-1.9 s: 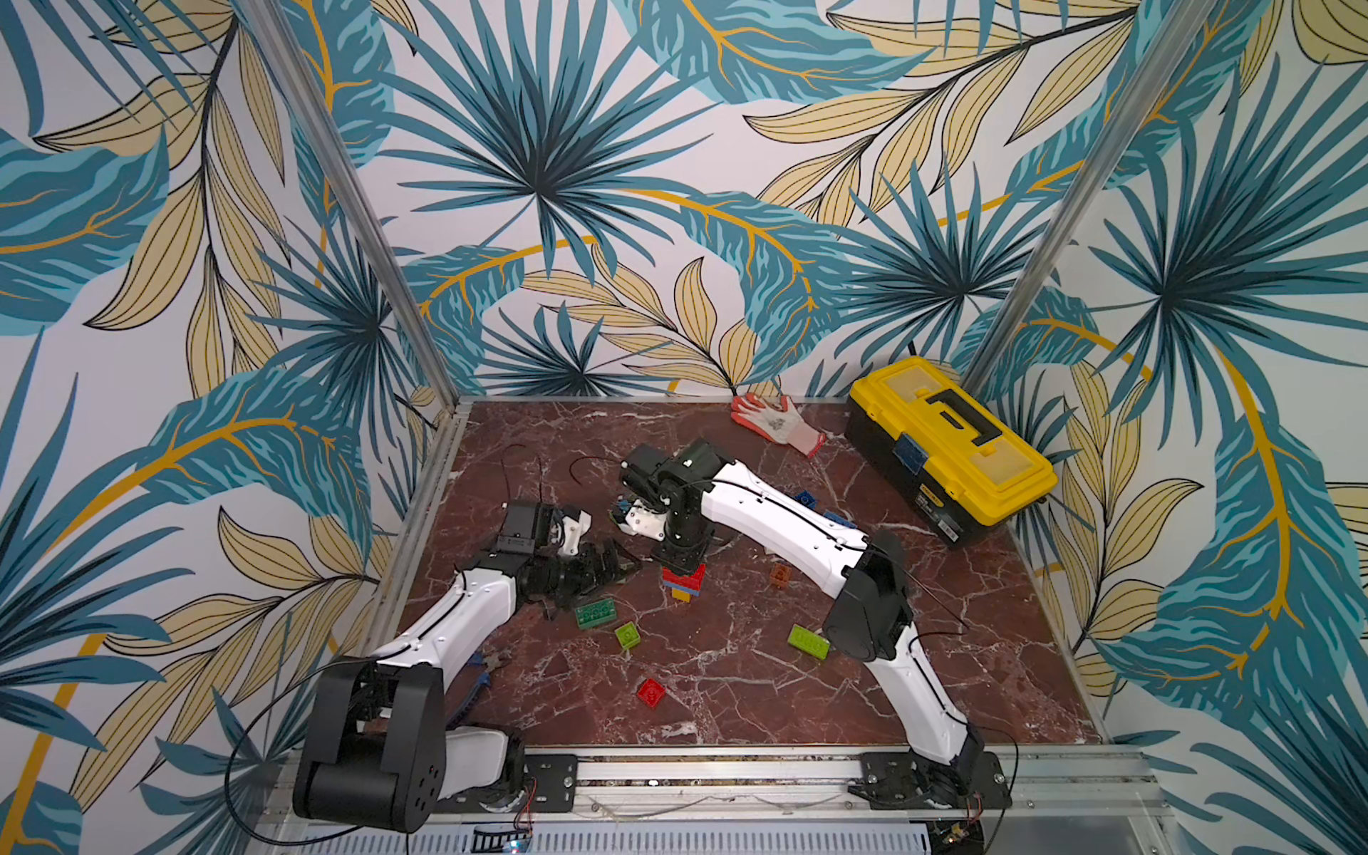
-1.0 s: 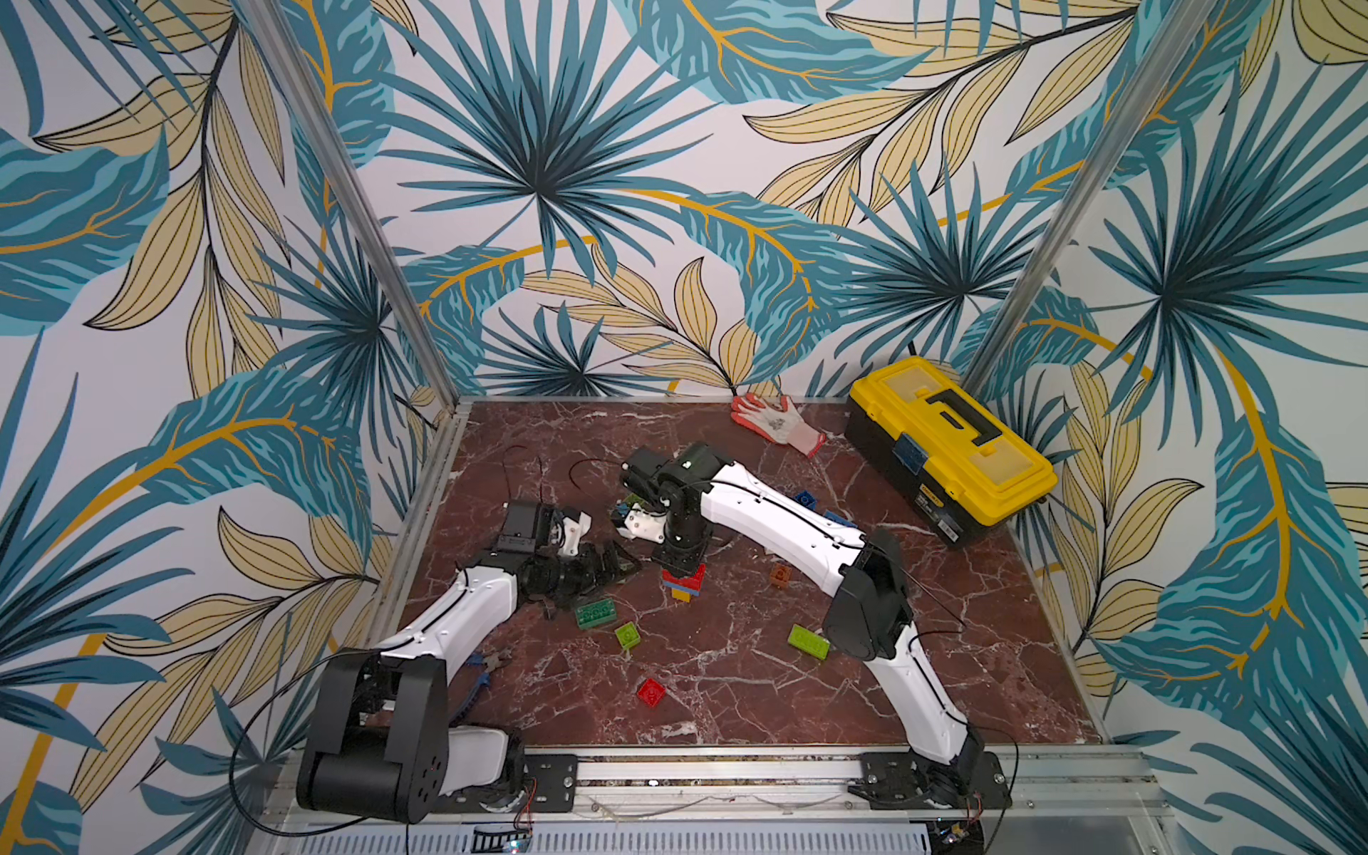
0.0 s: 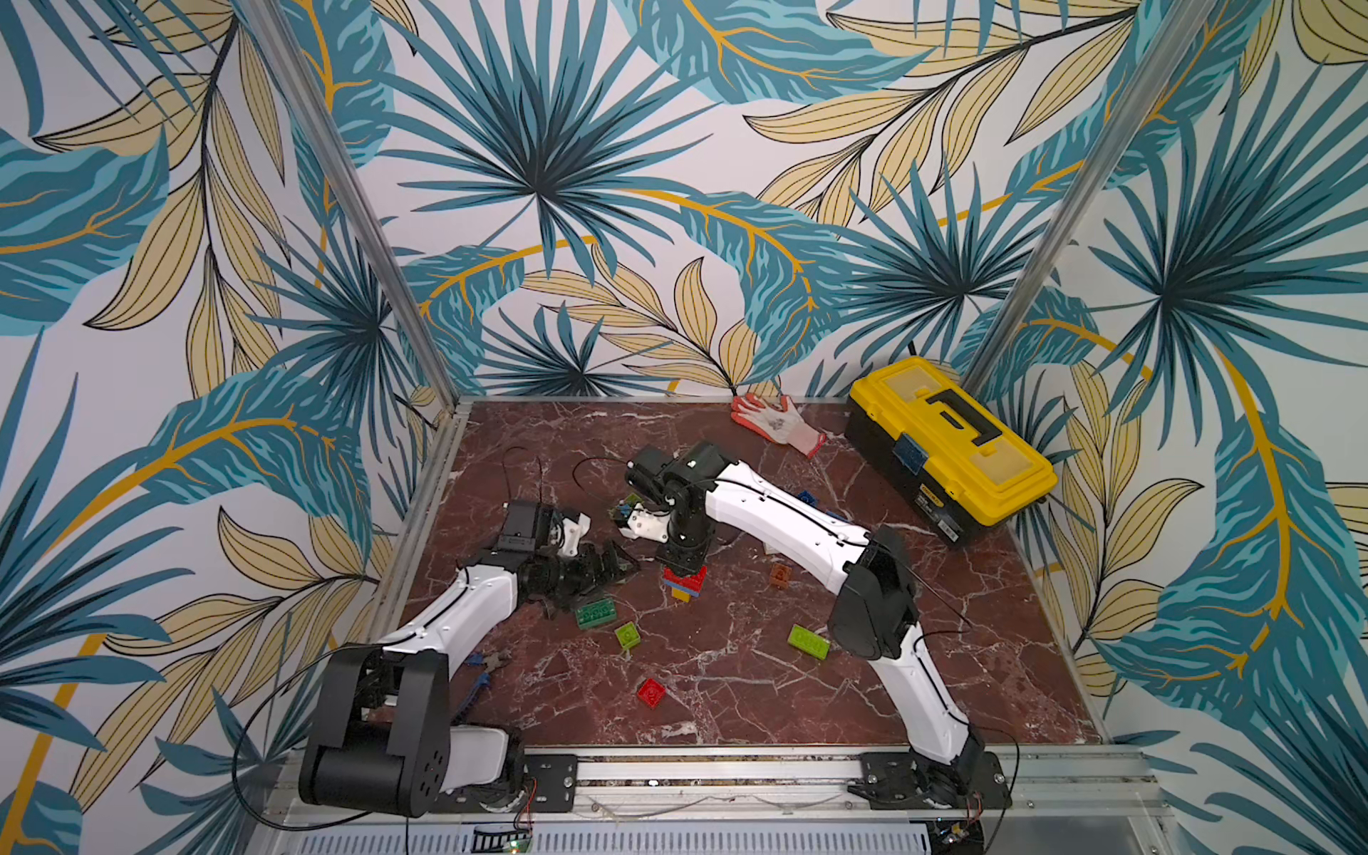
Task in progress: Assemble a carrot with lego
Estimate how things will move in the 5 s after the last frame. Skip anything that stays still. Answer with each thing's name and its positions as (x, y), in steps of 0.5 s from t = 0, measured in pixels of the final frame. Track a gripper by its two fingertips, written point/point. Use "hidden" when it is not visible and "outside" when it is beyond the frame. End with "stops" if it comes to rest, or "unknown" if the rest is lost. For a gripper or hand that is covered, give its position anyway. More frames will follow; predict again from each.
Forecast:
robot's right gripper: (679, 573)/(686, 558) (678, 573)/(684, 558) (679, 576)/(686, 561) (679, 576)/(686, 561) (680, 581)/(687, 566) (681, 580)/(688, 564) (685, 592)/(695, 572) (678, 586)/(695, 555) (736, 577)/(767, 526) (812, 629)/(838, 589) (796, 655)/(813, 623)

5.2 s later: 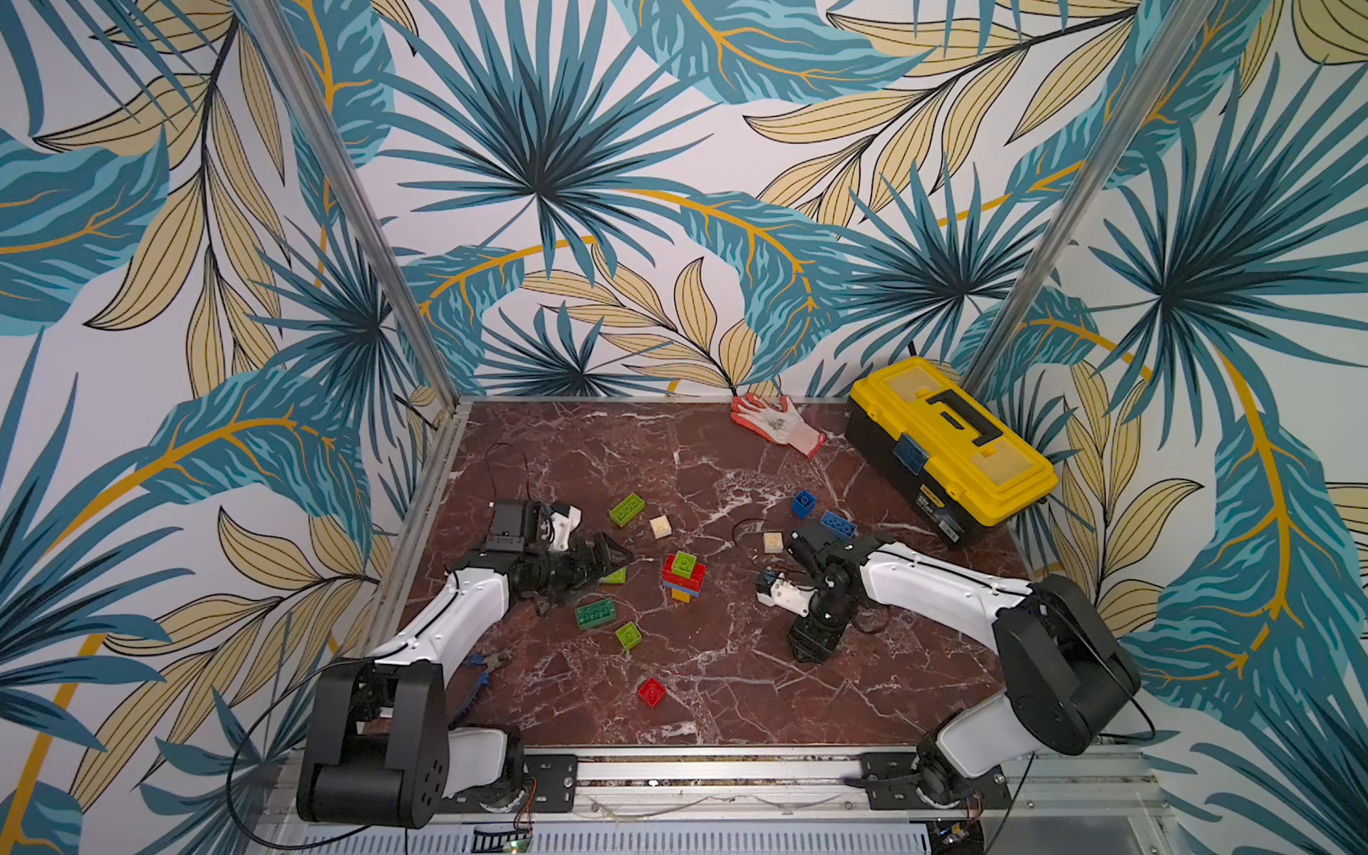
long lime lego brick: hidden hidden hidden (763, 566) (719, 548) (692, 554) (686, 561) stops
robot's left gripper: (598, 581)/(632, 557) (606, 576)/(636, 551) (627, 571)/(657, 549) (633, 572)/(661, 551) (642, 577)/(668, 558) (639, 577)/(668, 555) (599, 576)/(625, 548) stops
robot's right gripper: (798, 659)/(814, 630) (803, 652)/(814, 633) (805, 653)/(813, 640) (760, 578)/(769, 566) (707, 553)/(716, 542) (693, 556)/(701, 544) (687, 558)/(695, 545) stops

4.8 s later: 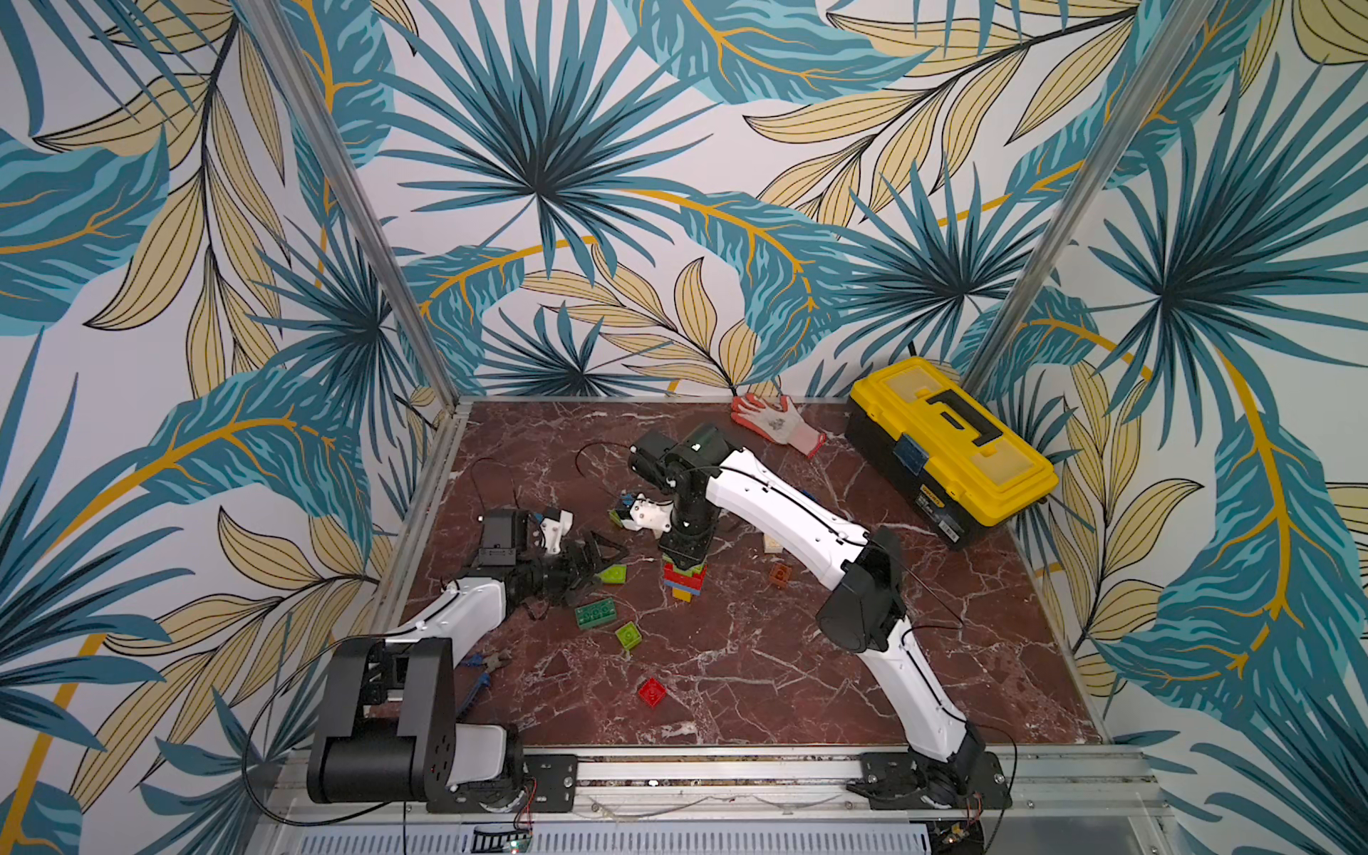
red and orange lego stack: (682, 581) (682, 581) (682, 581) (682, 581) (683, 582) (689, 587) (714, 604) (724, 618) stops
long lime lego brick: (684, 564) (684, 564) (684, 564) (684, 564) (684, 564) (689, 568) (714, 584) (726, 598) stops
robot's right gripper: (683, 565)/(689, 551) (685, 569)/(690, 554) (684, 570)/(689, 555) (685, 573)/(689, 558) (686, 574)/(689, 558) (688, 572)/(691, 557) (714, 589)/(717, 573) (728, 609)/(729, 592) (727, 610)/(728, 593) (724, 610)/(724, 589) (719, 614)/(720, 584)

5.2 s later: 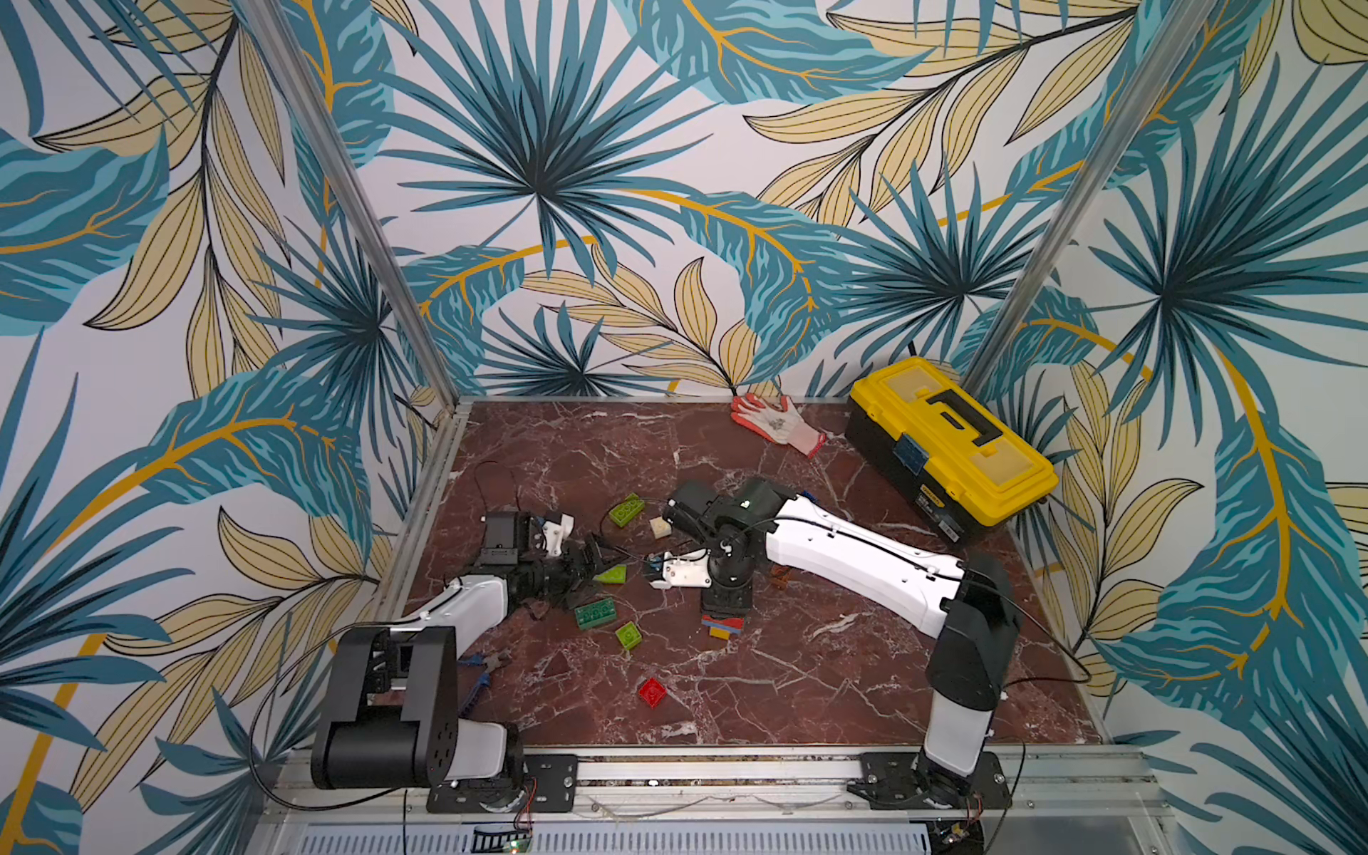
small lime lego brick: (626, 635) (626, 635) (626, 635) (626, 635) (627, 635) (631, 635) (635, 635) (636, 632) (647, 608) (657, 586) (676, 579)
robot's left gripper: (601, 584)/(627, 554) (603, 568)/(644, 546) (589, 646)/(641, 617) (616, 631)/(653, 606) (618, 638)/(653, 615) (622, 635)/(648, 619) (624, 637)/(644, 626) (626, 638)/(643, 629) (640, 606)/(659, 601) (653, 572)/(673, 572) (676, 577)/(695, 581)
robot's right gripper: (717, 616)/(718, 581) (718, 605)/(728, 542) (766, 532)/(815, 506) (781, 532)/(832, 524) (787, 535)/(835, 530) (786, 534)/(834, 530) (786, 535)/(833, 531) (784, 538)/(830, 535) (777, 575)/(810, 582) (757, 586)/(785, 604) (736, 589)/(760, 606)

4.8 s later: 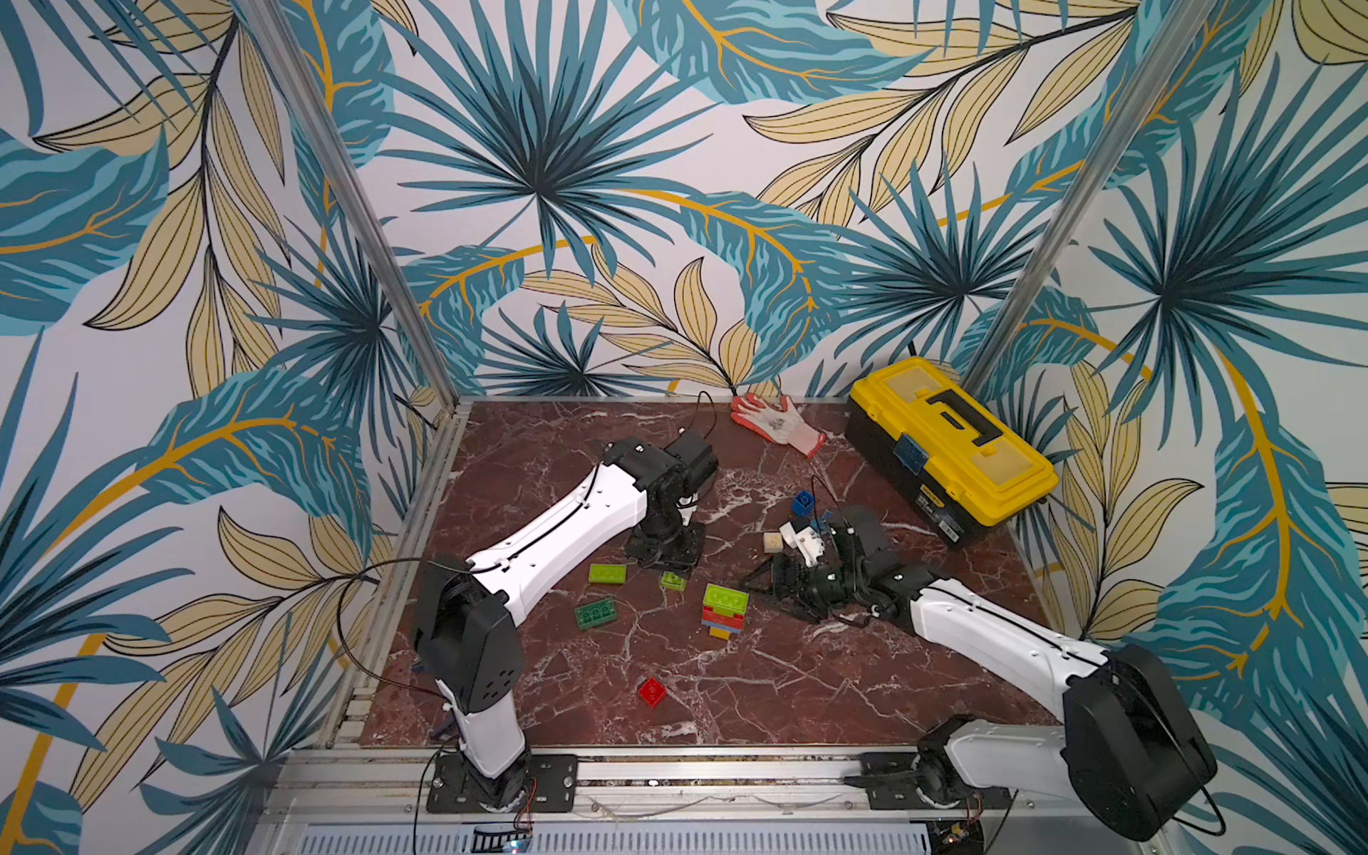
small lime lego brick: (671, 579) (686, 579) (696, 586) (702, 589) (702, 588) (696, 586) (698, 589) stops
robot's left gripper: (670, 575)/(689, 578) (683, 575)/(703, 579) (699, 587)/(718, 592) (700, 583)/(720, 588) (700, 583)/(719, 589) (693, 581)/(711, 589) (696, 584)/(714, 592) (698, 587)/(717, 595) stops

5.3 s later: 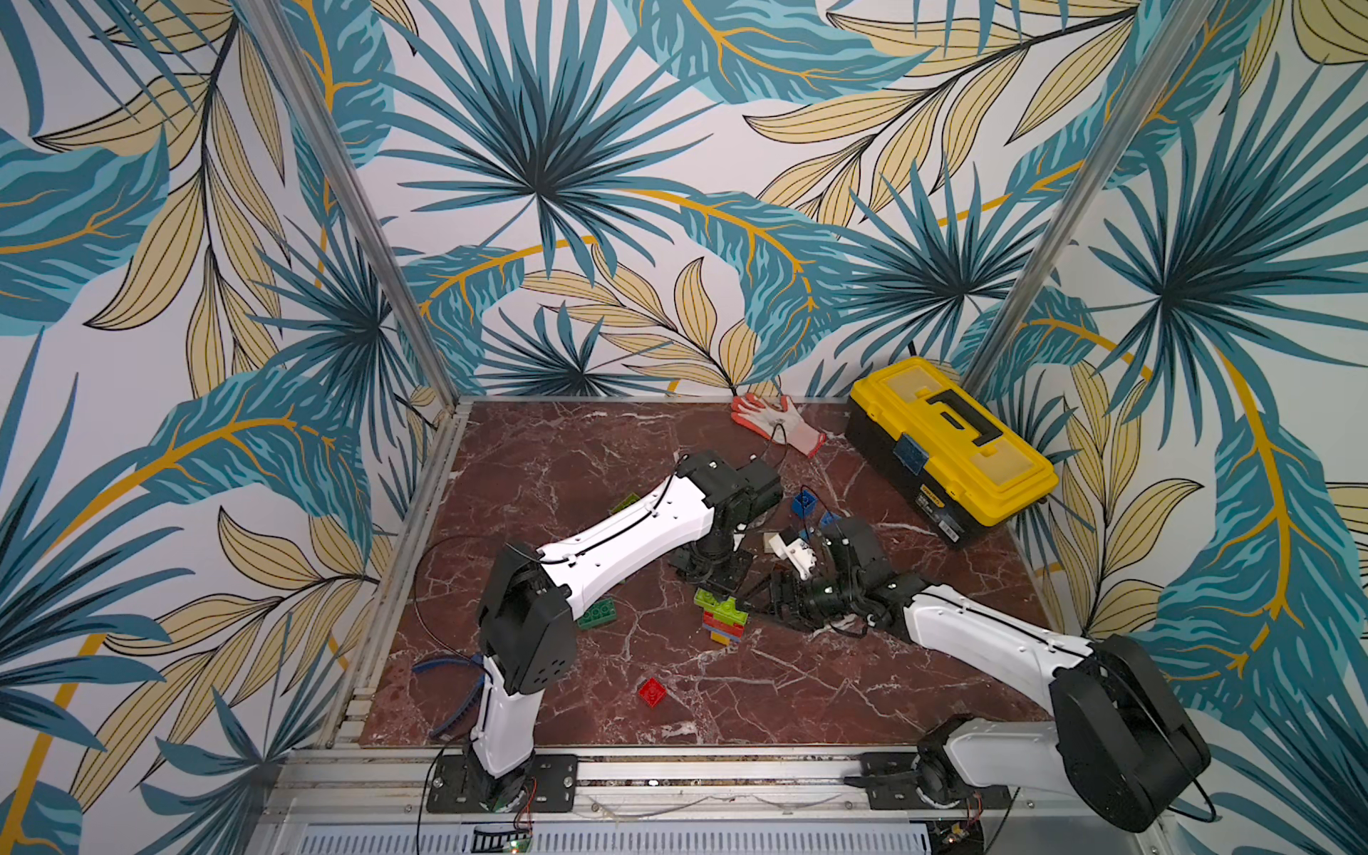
robot's left gripper: (699, 593)/(721, 603) (694, 594)/(720, 606) (687, 590)/(720, 606) (687, 590)/(720, 606) (686, 582)/(722, 598) (650, 556)/(695, 561) (630, 577)/(686, 572) (571, 583)/(623, 559) (514, 597)/(555, 555) (511, 593)/(547, 549) (503, 592)/(537, 547)
robot's right gripper: (738, 605)/(758, 615) (739, 605)/(759, 615) (739, 603)/(760, 614) (739, 603)/(761, 614) (738, 601)/(760, 612) (738, 601)/(760, 613) (736, 593)/(759, 605) (754, 570)/(791, 568) (636, 671)/(674, 629) (640, 693)/(669, 661) (631, 699)/(657, 673)

